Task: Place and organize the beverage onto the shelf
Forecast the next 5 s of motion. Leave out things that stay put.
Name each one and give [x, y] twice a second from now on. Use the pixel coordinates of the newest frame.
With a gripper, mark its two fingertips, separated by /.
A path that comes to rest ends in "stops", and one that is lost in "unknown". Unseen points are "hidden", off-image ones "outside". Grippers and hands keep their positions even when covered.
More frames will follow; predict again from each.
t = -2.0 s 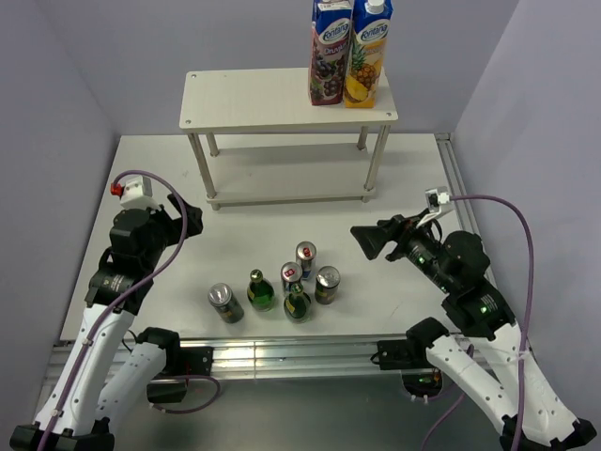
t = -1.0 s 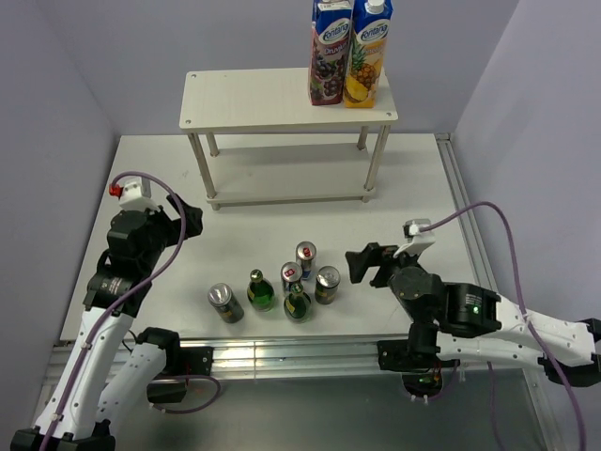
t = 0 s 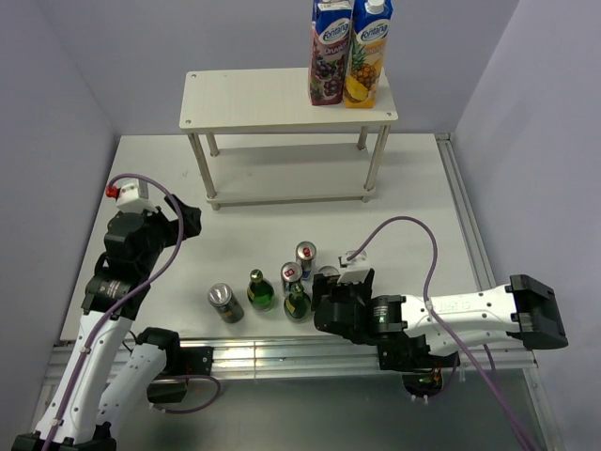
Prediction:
black and yellow can: [327, 285] [331, 279] [343, 252] hidden hidden hidden hidden hidden [342, 160] stops
robot's left gripper: [166, 219]/[198, 209] [166, 219]/[198, 209] [165, 218]/[197, 209] [165, 218]/[197, 210] [165, 218]/[197, 209] [164, 218]/[196, 209] [162, 217]/[194, 208] [161, 217]/[193, 208] [159, 217]/[191, 207] [156, 217]/[187, 207] [154, 217]/[185, 206]
robot's right gripper: [315, 285]/[347, 282] [322, 275]/[344, 275] [333, 244]/[356, 249] [339, 202]/[362, 206] [338, 182]/[359, 184] [340, 162]/[361, 167] [335, 154]/[354, 159] [331, 152]/[360, 160] [329, 150]/[361, 159] [257, 227]/[294, 215] [206, 315]/[239, 290]

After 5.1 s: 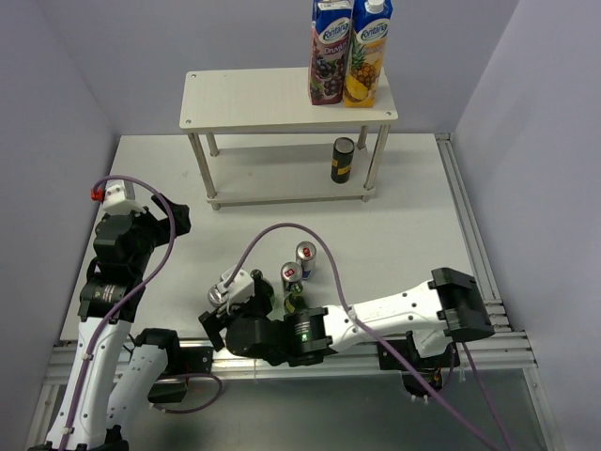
black and yellow can: [225, 303] [225, 303] [225, 303] [227, 293] [274, 222] [317, 176] hidden hidden hidden hidden [319, 163]
robot's right gripper: [207, 319]/[239, 295] [208, 321]/[240, 300] [211, 303]/[240, 288] [218, 290]/[239, 279] [252, 198]/[281, 194] [304, 162]/[328, 164] [313, 161]/[334, 164] [318, 156]/[338, 160] [316, 153]/[336, 157] [311, 152]/[339, 157] [303, 155]/[333, 160]

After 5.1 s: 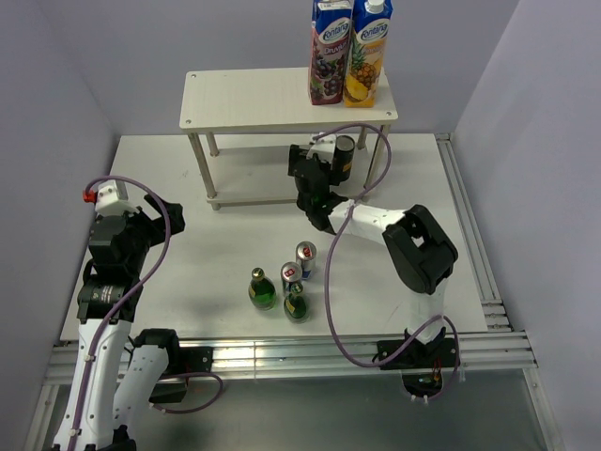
green glass bottle: [297, 303] [297, 303] [297, 303] [297, 303] [297, 303] [296, 303] [293, 304] hidden [255, 192] [245, 108] [263, 90]
robot's right gripper: [302, 156]/[333, 161] [301, 167]/[334, 172] [308, 235]/[344, 237] [292, 315]/[327, 305] [280, 307]/[313, 297] [273, 303]/[303, 294] [276, 303]/[302, 296] [253, 315]/[281, 298] [236, 185]/[271, 170] [231, 103]/[264, 90] [259, 89]/[288, 81]

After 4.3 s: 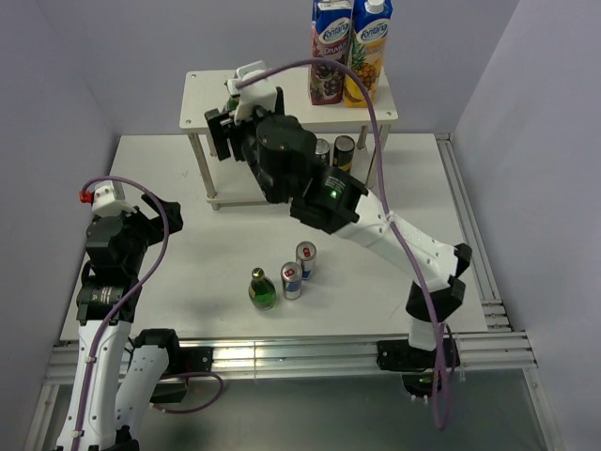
green glass bottle: [238, 115] [256, 97] [274, 80] [271, 78] [266, 77] stops
robot's left gripper: [146, 216]/[177, 204] [147, 216]/[178, 204] [144, 216]/[175, 203] [144, 216]/[175, 203] [144, 216]/[175, 203] [142, 216]/[173, 203] [147, 216]/[178, 204] [209, 233]/[237, 232] [232, 271]/[262, 273] [240, 282]/[271, 284] [246, 281]/[274, 281]
robot's right gripper: [218, 119]/[254, 106] [253, 91]/[283, 81] [258, 88]/[287, 81] [253, 85]/[282, 78] [243, 87]/[278, 80] [243, 114]/[279, 105] [258, 150]/[296, 142] [305, 211]/[344, 204] [335, 225]/[373, 221] [342, 228]/[380, 224] [343, 230]/[381, 227]

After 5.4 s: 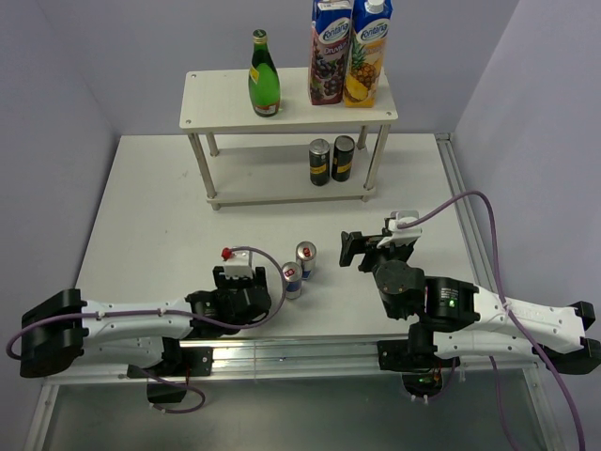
robot's left gripper: [238, 279]/[264, 279] [220, 204]/[251, 202] [199, 96]/[233, 93] [214, 81]/[244, 80] [219, 83]/[248, 83] [213, 84]/[250, 84] [204, 102]/[242, 101] [233, 196]/[267, 202] [272, 286]/[301, 300] [283, 277]/[307, 285] [266, 252]/[283, 254]
robot's right gripper: [343, 232]/[381, 228] [343, 231]/[381, 228] [346, 231]/[384, 228] [348, 230]/[386, 228] [347, 231]/[384, 228] [346, 231]/[383, 229] [346, 231]/[383, 229] [339, 235]/[376, 231] [326, 248]/[360, 242] [325, 255]/[358, 250] [304, 278]/[335, 269]

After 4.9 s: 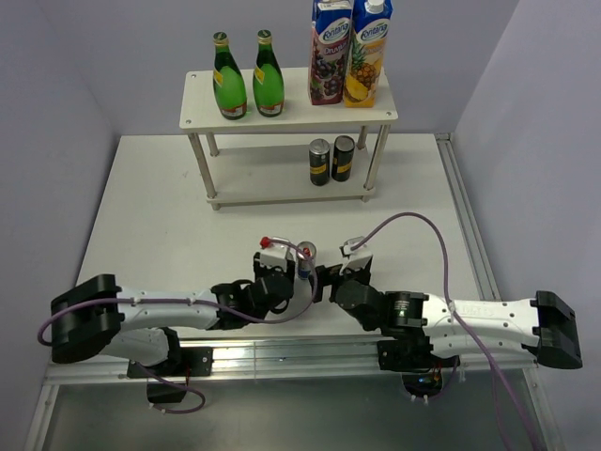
robot's left gripper: [276, 266]/[293, 270] [236, 214]/[254, 212] [222, 178]/[238, 175] [221, 175]/[246, 170] [211, 179]/[238, 173] [204, 188]/[233, 181] [199, 206]/[228, 200] [162, 232]/[193, 222] stops
robot's right gripper: [310, 275]/[341, 267] [299, 279]/[330, 270] [299, 278]/[329, 270] [298, 279]/[328, 270] [285, 273]/[316, 265] [297, 262]/[313, 261] [269, 241]/[289, 238] [251, 190]/[270, 189] [249, 188]/[267, 186] [251, 184]/[269, 182] [253, 180]/[270, 178]

